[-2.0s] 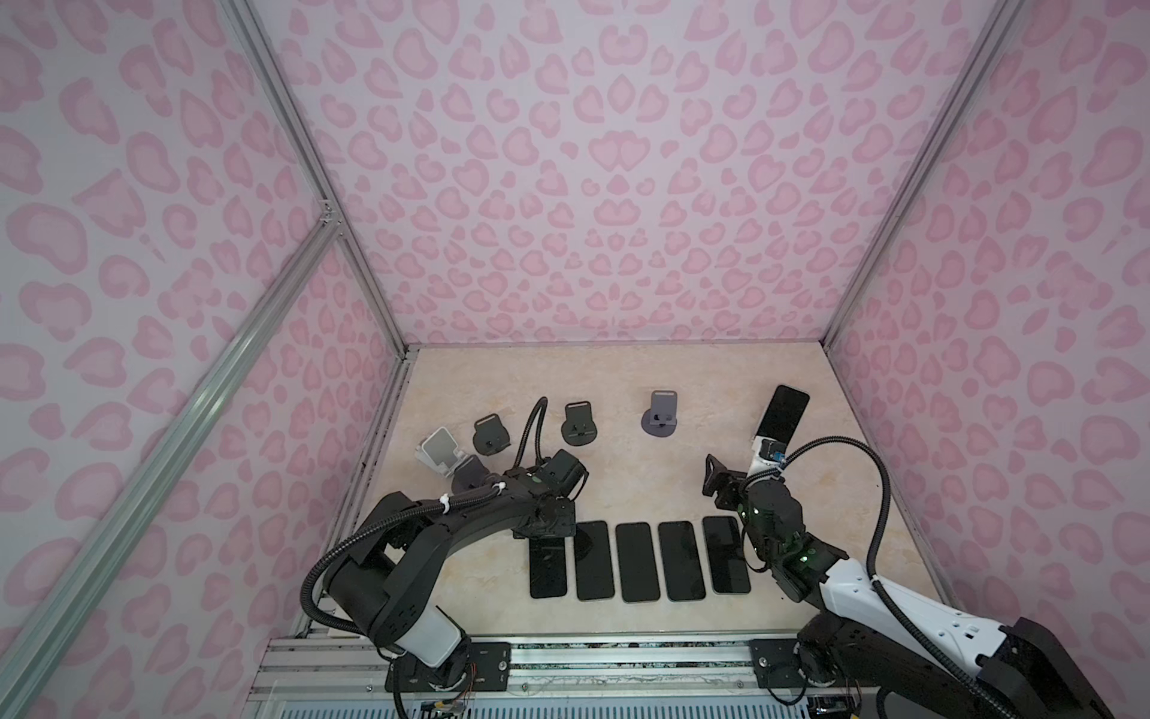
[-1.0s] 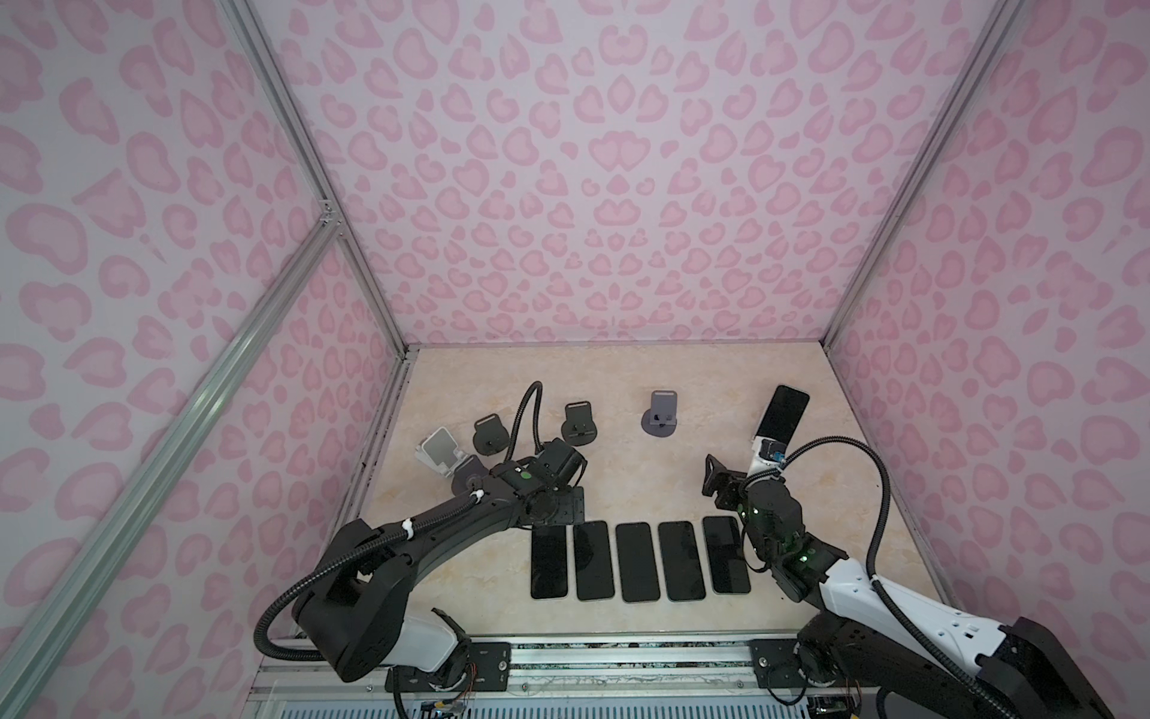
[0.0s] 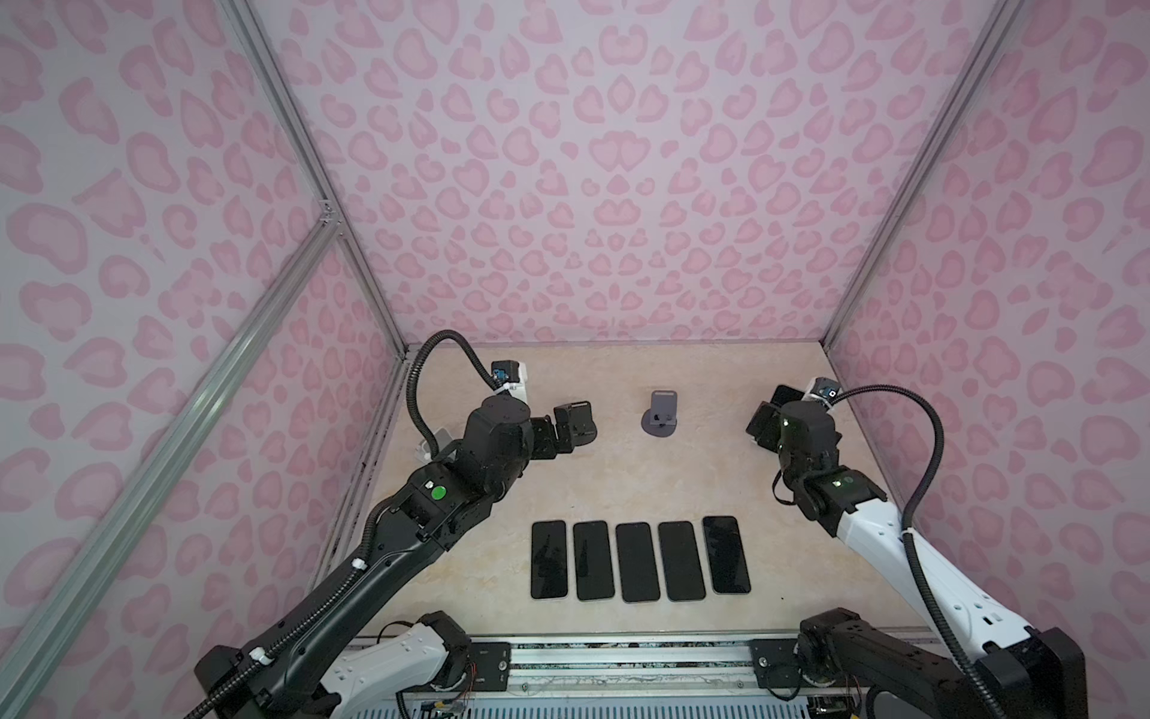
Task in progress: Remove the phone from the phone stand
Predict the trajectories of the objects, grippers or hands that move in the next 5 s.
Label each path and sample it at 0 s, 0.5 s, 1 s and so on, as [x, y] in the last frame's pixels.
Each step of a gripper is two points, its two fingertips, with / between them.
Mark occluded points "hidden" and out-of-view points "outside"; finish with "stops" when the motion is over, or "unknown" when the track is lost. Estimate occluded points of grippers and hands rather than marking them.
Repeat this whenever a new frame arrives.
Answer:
robot's left gripper: [516, 409]/[570, 407] [539, 424]/[587, 424] [541, 428]/[588, 427] [542, 430]/[590, 428] [546, 433]/[593, 431] stops
robot's right gripper: [762, 405]/[809, 424] [771, 435]/[774, 436] [759, 445]/[761, 446] [757, 438]/[758, 439] [765, 454]/[766, 454] [769, 454]/[770, 455] [772, 453]/[774, 453] [780, 459]/[781, 459] [784, 457]/[785, 458] [780, 397]/[825, 416] [779, 368]/[824, 384]

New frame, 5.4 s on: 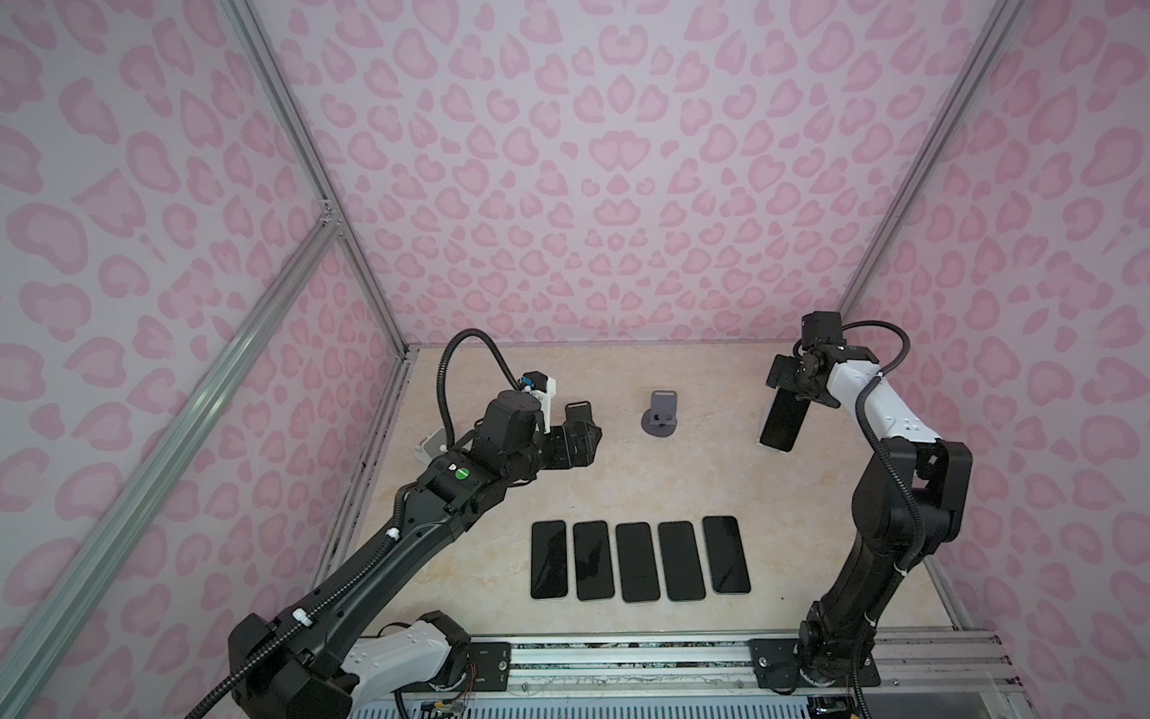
black smartphone: [785, 419] [785, 419] [785, 419] [785, 417] [777, 410] [751, 414] [740, 442] [725, 452] [717, 459] [714, 472] [712, 483]
robot's right gripper: [776, 379]/[820, 393] [774, 389]/[813, 401] [776, 392]/[809, 402] [778, 392]/[810, 401] [768, 381]/[801, 389] [737, 390]/[772, 394] [726, 419]/[759, 421] [708, 430]/[739, 431] [699, 431]/[729, 432] [692, 447]/[721, 448] [693, 457]/[723, 457]

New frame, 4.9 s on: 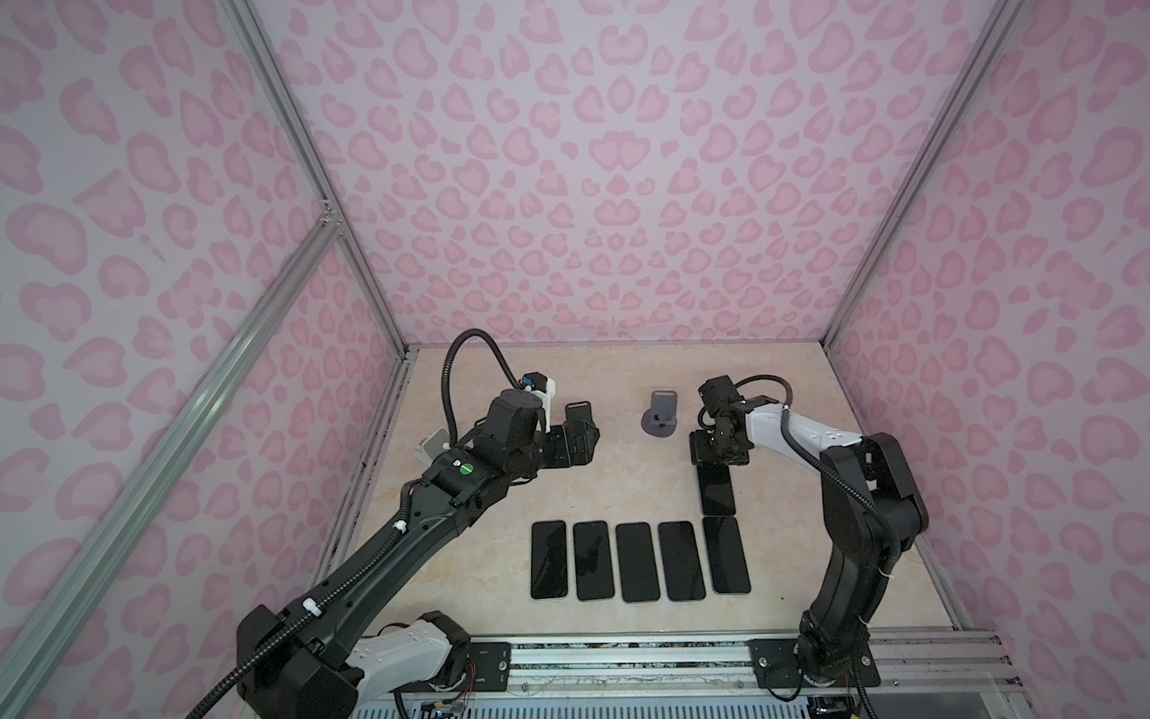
robot's left gripper: [555, 436]/[598, 433] [555, 436]/[598, 433] [555, 437]/[598, 433] [555, 437]/[598, 433] [555, 436]/[598, 433] [554, 435]/[598, 432] [521, 415]/[570, 414] [434, 460]/[485, 443] [423, 484]/[472, 468] [422, 455]/[469, 443] [427, 446]/[473, 435]
robot's right gripper: [694, 458]/[724, 458] [688, 457]/[718, 457] [685, 459]/[714, 459] [684, 456]/[715, 456] [681, 457]/[715, 456] [681, 440]/[722, 439] [689, 440]/[730, 440] [727, 461]/[775, 463] [738, 450]/[787, 449] [749, 447]/[797, 449] [752, 440]/[802, 443]

